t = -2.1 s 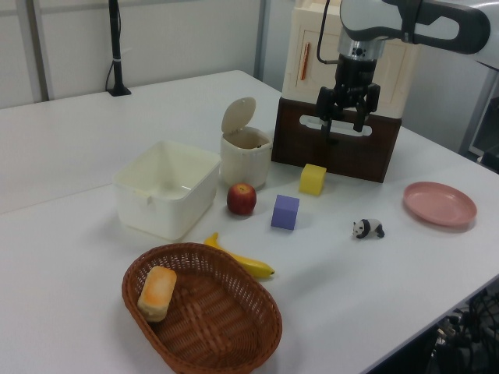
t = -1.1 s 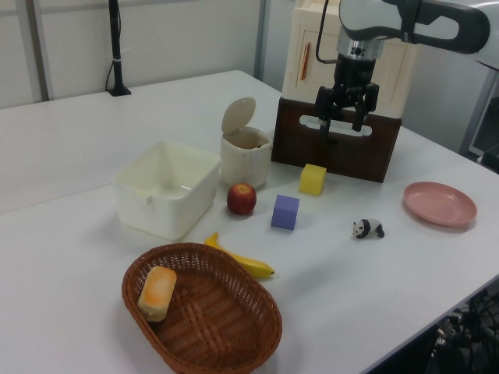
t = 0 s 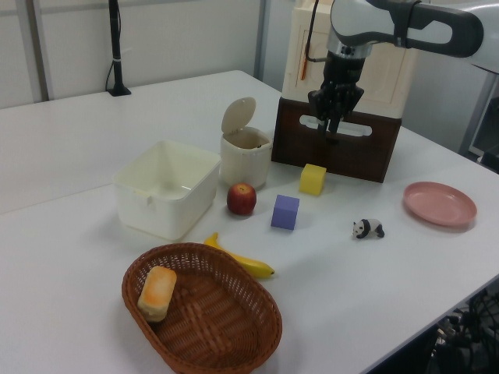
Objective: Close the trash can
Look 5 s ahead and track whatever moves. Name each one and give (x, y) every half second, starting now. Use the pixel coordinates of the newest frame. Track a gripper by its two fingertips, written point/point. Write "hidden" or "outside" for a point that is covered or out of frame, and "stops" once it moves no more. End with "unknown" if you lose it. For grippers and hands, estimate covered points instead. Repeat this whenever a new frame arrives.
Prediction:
gripper: (332, 131)/(320, 133) (319, 126)/(318, 126) (299, 107)/(298, 107) (288, 90)/(288, 90) (266, 79)/(265, 79) (258, 74)/(258, 74) (242, 85)/(241, 85) (240, 85)/(239, 85) (239, 89)/(238, 89) (243, 90)/(243, 90) (244, 90)/(244, 90)

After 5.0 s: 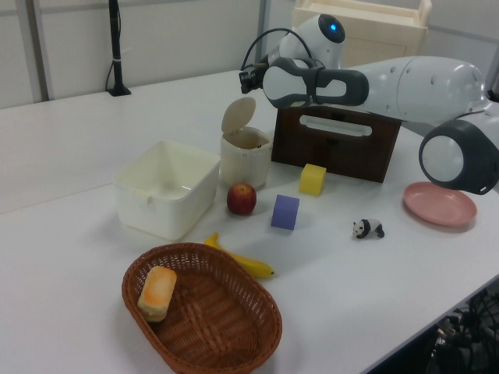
cream trash can lid: (239, 115) (239, 116) (240, 116) (242, 120) (244, 123) (245, 127) (246, 131) (246, 135) stops
gripper: (244, 90)/(244, 90) (243, 97)/(243, 97) (244, 98)/(244, 98) (246, 110)/(245, 110) (248, 112)/(248, 112) (249, 120)/(249, 120) (251, 129)/(250, 129) (252, 133)/(252, 133) (253, 140)/(253, 140) (253, 142)/(253, 142) (254, 132)/(254, 132)

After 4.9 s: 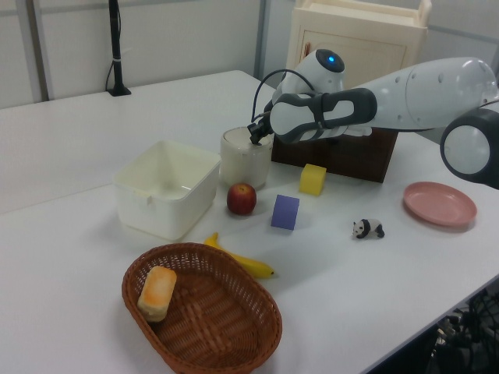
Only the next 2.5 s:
gripper: (253, 140)/(253, 140) (279, 101)/(278, 101) (328, 118)/(325, 119) (351, 122)/(327, 124) (370, 115)/(340, 115) (371, 119)/(341, 121)

